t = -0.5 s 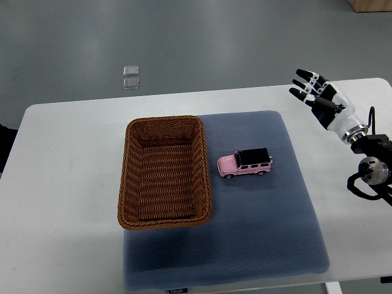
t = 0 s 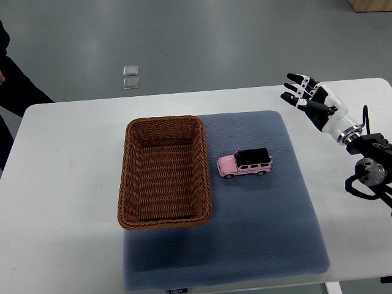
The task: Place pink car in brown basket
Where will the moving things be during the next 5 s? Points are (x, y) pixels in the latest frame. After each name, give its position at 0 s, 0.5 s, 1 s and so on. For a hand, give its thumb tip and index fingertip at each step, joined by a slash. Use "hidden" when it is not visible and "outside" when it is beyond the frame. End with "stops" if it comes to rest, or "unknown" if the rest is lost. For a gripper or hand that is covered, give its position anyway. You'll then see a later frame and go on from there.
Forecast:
pink toy car with black roof: (245, 163) (245, 163) (245, 163) (245, 163) (245, 163) (245, 163) (246, 163) (248, 164) (249, 162) (243, 120) (191, 126)
white and black robot hand: (298, 104)/(281, 96) (277, 119)/(263, 102) (256, 134)/(244, 109) (254, 158)/(237, 134) (258, 172)/(238, 150) (257, 175)/(237, 151) (258, 179)/(236, 157) (258, 180)/(236, 160) (252, 171)/(237, 156) (245, 130)/(232, 114) (196, 135)/(180, 119)

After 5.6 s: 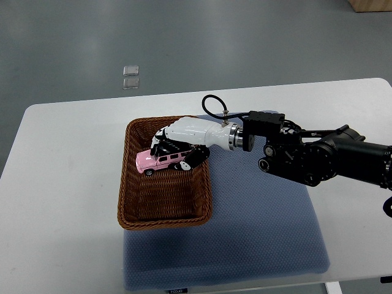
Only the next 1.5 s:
pink toy car with black roof: (165, 159) (167, 170) (165, 172) (165, 172)
white and black robot hand: (170, 167)/(152, 154) (185, 150)/(164, 131) (223, 112)/(216, 87) (265, 90)/(274, 68)

